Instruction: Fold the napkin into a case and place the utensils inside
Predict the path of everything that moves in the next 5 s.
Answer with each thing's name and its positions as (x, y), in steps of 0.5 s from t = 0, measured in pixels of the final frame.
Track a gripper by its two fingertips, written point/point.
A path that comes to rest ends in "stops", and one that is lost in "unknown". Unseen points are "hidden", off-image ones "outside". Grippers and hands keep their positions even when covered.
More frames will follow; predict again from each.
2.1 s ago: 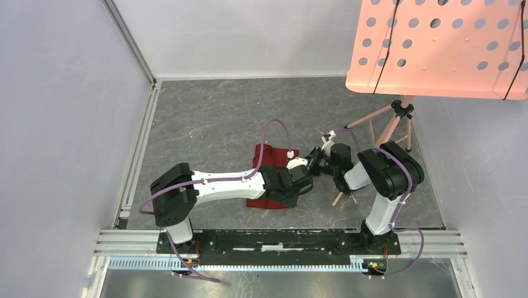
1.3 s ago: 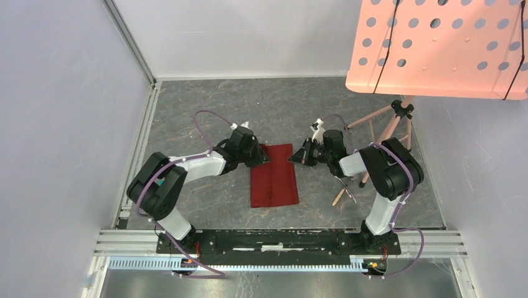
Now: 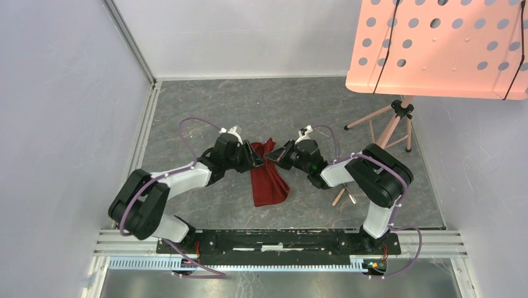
dark red napkin: (268, 175) (264, 174) (262, 174) (262, 174) (262, 174) (262, 174) (270, 178) (276, 181) stops
robot's left gripper: (258, 164)/(264, 162) (249, 172)/(252, 171) (252, 172)/(252, 172) (252, 172)/(252, 172) (244, 175)/(254, 172) (252, 175)/(252, 175) (261, 179)/(261, 179) (264, 185)/(268, 182) (239, 184)/(248, 178) (234, 191)/(244, 186) (234, 192)/(245, 187)
robot's right gripper: (265, 155)/(265, 155) (261, 156)/(261, 156) (256, 159)/(256, 159) (255, 160)/(255, 160) (254, 161)/(254, 161) (250, 161)/(255, 163) (262, 182)/(268, 179) (275, 199)/(278, 196) (264, 167)/(273, 160) (257, 157)/(267, 152) (254, 156)/(261, 153)

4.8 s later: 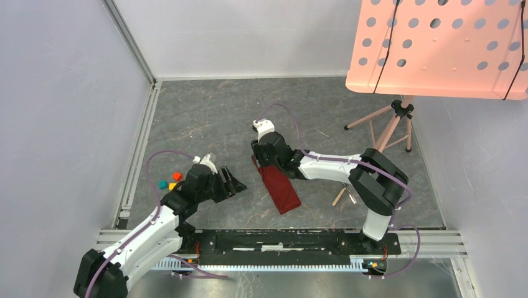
robot's left gripper: (234, 192)/(245, 187) (233, 192)/(245, 187) (231, 182)/(243, 178) (231, 181)/(244, 177) (240, 172)/(249, 169) (257, 158)/(264, 159) (259, 159)/(263, 160) (260, 158)/(260, 158) stops
robot's right gripper: (255, 155)/(262, 152) (254, 157)/(263, 152) (255, 156)/(264, 152) (260, 157)/(262, 156) (267, 155)/(267, 155) (268, 157)/(268, 157) (268, 157)/(268, 157) (266, 161)/(266, 161) (264, 165)/(264, 165) stops

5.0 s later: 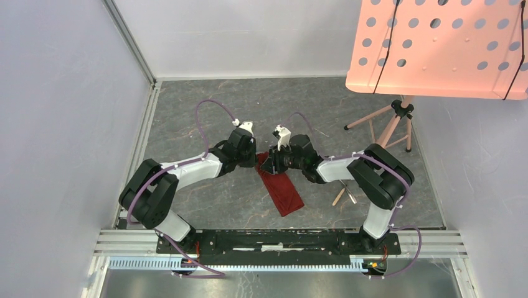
robot's right gripper: (261, 167)/(265, 165) (259, 164)/(259, 164) (255, 169)/(260, 167) (262, 165)/(265, 164) (258, 165)/(260, 165) (258, 161)/(262, 160) (258, 162)/(259, 162) (254, 165)/(256, 165) (250, 163)/(256, 160) (262, 165)/(269, 163) (260, 160)/(261, 160)

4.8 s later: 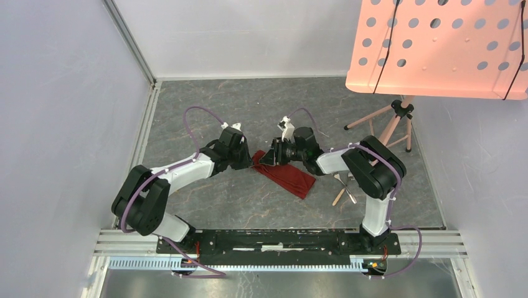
dark red napkin: (284, 175) (284, 175) (284, 175) (284, 175) (283, 175) (282, 175) (282, 175) (281, 176) (281, 176) (279, 178) (276, 183)
robot's left gripper: (254, 164)/(254, 164) (255, 163)/(255, 163) (259, 162)/(263, 161) (255, 160)/(260, 159) (255, 164)/(255, 164) (258, 162)/(258, 162) (258, 161)/(258, 161) (259, 160)/(259, 160) (260, 160)/(260, 160) (259, 160)/(259, 160) (236, 146)/(243, 144)
robot's right gripper: (260, 161)/(264, 160) (255, 165)/(255, 165) (258, 164)/(259, 164) (260, 163)/(261, 163) (260, 168)/(260, 168) (259, 168)/(259, 168) (275, 172)/(277, 171) (273, 181)/(282, 174) (270, 181)/(278, 168) (272, 178)/(275, 173) (269, 179)/(269, 179)

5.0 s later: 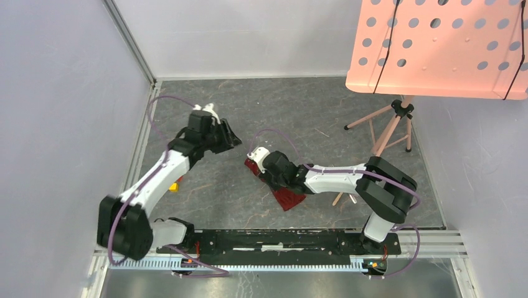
dark red napkin: (276, 184) (257, 201) (265, 195) (269, 192) (270, 189) (271, 183) (267, 182) (274, 170) (278, 151) (280, 142) (279, 142)
robot's left gripper: (233, 145)/(241, 142) (214, 151)/(223, 148) (227, 159)/(234, 157) (252, 168)/(256, 166) (252, 168)/(255, 167) (248, 160)/(254, 158) (233, 151)/(245, 149) (232, 160)/(243, 160) (242, 167)/(254, 164) (271, 158)/(272, 157) (270, 167)/(271, 167)
robot's right gripper: (268, 180)/(268, 180) (251, 199)/(251, 199) (267, 186)/(267, 186) (275, 158)/(283, 153) (289, 203)/(292, 200) (287, 194)/(295, 186) (268, 220)/(280, 208) (284, 184)/(300, 179) (295, 144)/(312, 140) (289, 143)/(301, 142) (276, 142)/(281, 145)

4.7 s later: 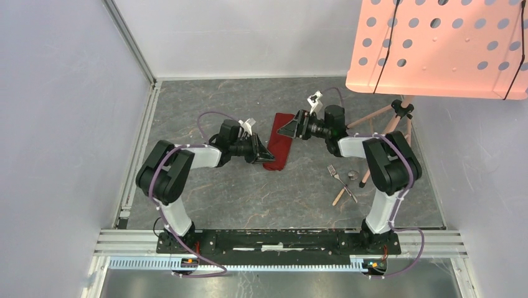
dark red napkin: (280, 142) (279, 143) (278, 144) (280, 144) (282, 143) (286, 145) (292, 150) stops
silver fork: (342, 184) (342, 184) (342, 184) (342, 184) (342, 184) (342, 184) (342, 184) (342, 184) (339, 180) (318, 153) (298, 129)
robot's left gripper: (274, 159)/(275, 159) (269, 167)/(270, 167) (269, 161)/(272, 160) (270, 164)/(272, 163) (270, 164)/(272, 163) (282, 169)/(285, 167) (283, 168)/(289, 164) (266, 175)/(274, 174) (261, 181)/(270, 180) (258, 182)/(268, 181) (267, 184)/(277, 182)
robot's right gripper: (278, 132)/(286, 133) (275, 143)/(280, 146) (269, 121)/(274, 123) (265, 115)/(270, 118) (275, 111)/(280, 113) (297, 141)/(309, 139) (334, 169)/(348, 162) (339, 182)/(348, 176) (338, 183)/(343, 179) (335, 177)/(335, 177) (295, 121)/(295, 121)

